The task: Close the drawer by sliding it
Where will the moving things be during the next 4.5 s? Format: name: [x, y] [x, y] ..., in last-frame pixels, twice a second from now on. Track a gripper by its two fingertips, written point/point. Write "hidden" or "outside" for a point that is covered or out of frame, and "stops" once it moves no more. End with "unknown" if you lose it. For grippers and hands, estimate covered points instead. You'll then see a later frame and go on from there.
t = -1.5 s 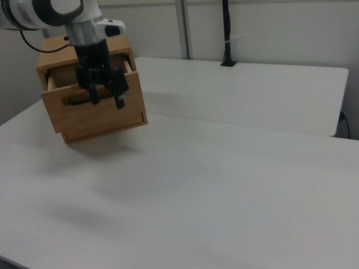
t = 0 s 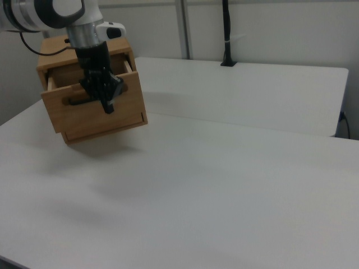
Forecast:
wooden drawer with black handle: [91, 93] [91, 93] [90, 90] [89, 82] [89, 78] [88, 74] stops
gripper: [111, 112]/[110, 112] [110, 124]/[109, 124] [104, 120]/[103, 121] [101, 106]/[100, 106] [97, 92]/[96, 92] [97, 84]/[97, 84] [98, 82]/[98, 82] [111, 97]/[111, 97] [124, 115]/[123, 115] [117, 103]/[115, 103]

